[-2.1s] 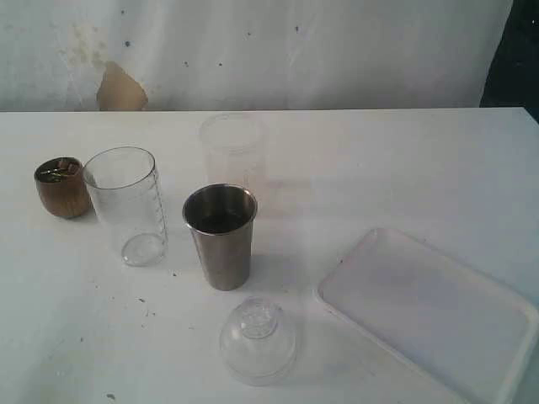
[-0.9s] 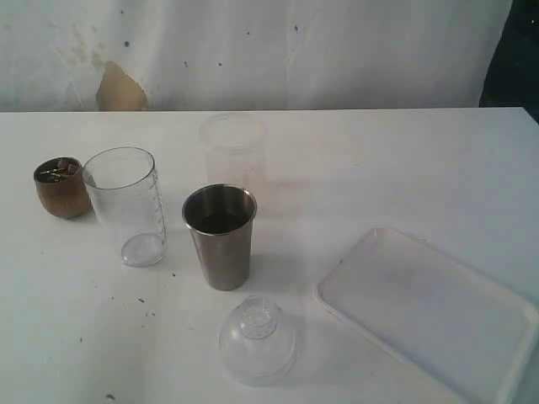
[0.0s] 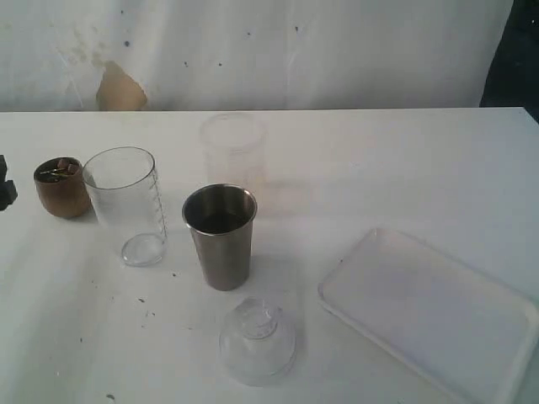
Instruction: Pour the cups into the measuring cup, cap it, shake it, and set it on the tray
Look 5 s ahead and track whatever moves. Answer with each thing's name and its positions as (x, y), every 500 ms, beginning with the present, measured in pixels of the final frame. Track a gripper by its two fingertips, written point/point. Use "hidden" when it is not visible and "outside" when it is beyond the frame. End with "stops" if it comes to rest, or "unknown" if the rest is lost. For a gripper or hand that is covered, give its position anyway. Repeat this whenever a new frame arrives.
brown wooden cup: (63, 188) (63, 188) (63, 188) (49, 154) (35, 121) (46, 121) (56, 121) (67, 122) (77, 127) (81, 129) (84, 115)
brown and yellow pieces: (61, 173) (61, 173) (61, 173) (47, 141) (33, 109) (49, 112) (65, 115) (81, 119) (94, 130) (98, 135) (99, 126)
robot's left gripper: outside/(8, 212) (13, 235)/(73, 237) (26, 230)/(79, 232) (44, 224)/(88, 227) (14, 155)/(65, 169) outside/(24, 156) (4, 138)/(48, 181) (40, 145)/(69, 198) (63, 142)/(72, 200) (69, 142)/(68, 201) (85, 127)/(75, 184)

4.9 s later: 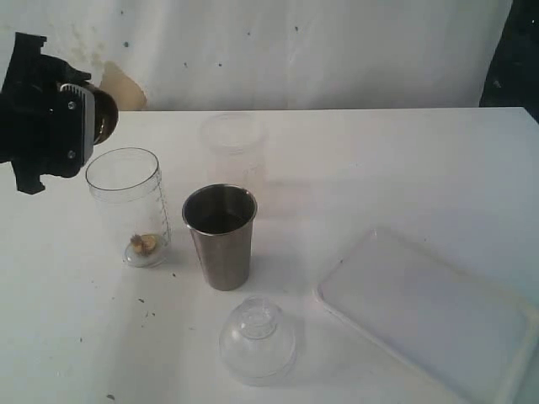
brown wooden cup: (83, 115) (92, 116) (95, 113) (97, 109) (101, 105) (105, 100) (103, 104) (85, 117) (79, 108) (70, 97) (55, 94)
brown and yellow pieces: (98, 125) (105, 130) (109, 131) (128, 191) (142, 236) stops
robot's left gripper: (77, 126)/(71, 184) (88, 128)/(77, 185) (92, 122)/(80, 179) (96, 131)/(69, 181) (108, 125)/(72, 167) (119, 125)/(77, 156) (123, 130)/(77, 155) (94, 135)/(62, 182) (89, 153)/(55, 201) (30, 65)/(84, 105) (30, 104)/(90, 119)

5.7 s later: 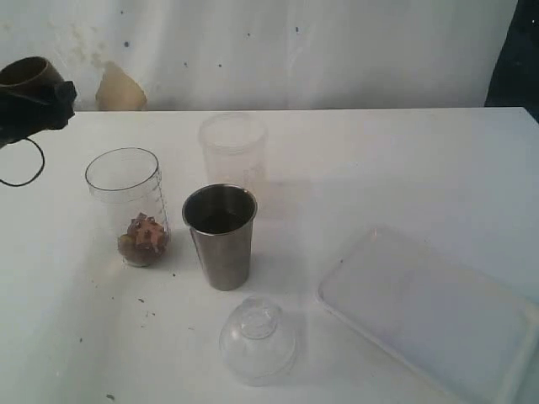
brown wooden cup: (34, 90) (55, 146) (72, 191) stops
robot's left gripper: (19, 144)/(69, 136) (38, 227)/(85, 224) (44, 230)/(97, 229) (21, 204)/(83, 203) (13, 168)/(17, 168) outside outside outside outside outside outside

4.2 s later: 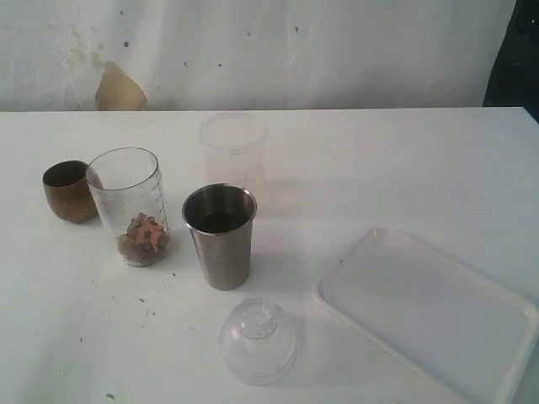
steel cup: (221, 237) (221, 237) (221, 237) (221, 237) (221, 237) (221, 237) (221, 237) (221, 237) (212, 240) (203, 238) (203, 238)
robot's right gripper: outside outside outside outside (427, 112)/(427, 112) (289, 278)/(323, 235) (229, 275)/(261, 223) (209, 261)/(242, 218) (181, 273)/(215, 230) (174, 266)/(204, 227) (171, 265)/(202, 227)

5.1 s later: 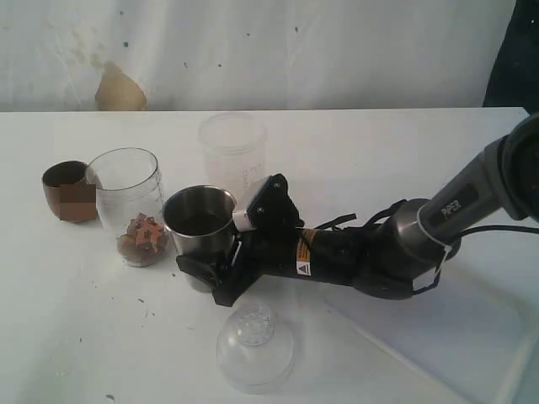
steel cup: (203, 238) (202, 193) (197, 152) (190, 120) (192, 120) (194, 112) (185, 106) (180, 94) (178, 88) (184, 94) (195, 94)
brown and yellow pieces: (143, 240) (143, 240) (143, 240) (143, 240) (143, 240) (143, 240) (144, 239) (142, 237) (140, 231) (139, 229) (138, 227)
robot's right gripper: (171, 266)/(202, 228) (171, 222)/(205, 182) (168, 158)/(211, 114) (157, 150)/(187, 94) (167, 156)/(193, 100) (171, 147)/(189, 88) (172, 144)/(184, 84) (174, 127)/(174, 64) (175, 121)/(170, 57) (169, 141)/(185, 82) (159, 117)/(208, 82)

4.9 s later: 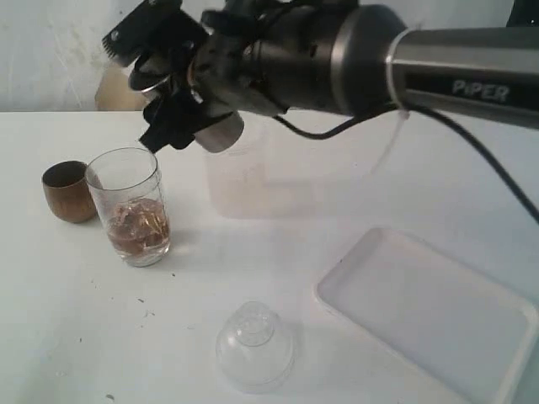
steel cup: (190, 98) (216, 81) (268, 80) (326, 112) (355, 145) (361, 152) stops
robot's right gripper: (157, 127)/(201, 85) (156, 109)/(211, 91) (223, 96)/(280, 86) (330, 107)/(382, 98) (330, 158)/(373, 150) (324, 162)/(375, 156) (319, 160)/(373, 153) (337, 183)/(379, 178) (416, 220)/(416, 220) (491, 183)/(491, 183) outside

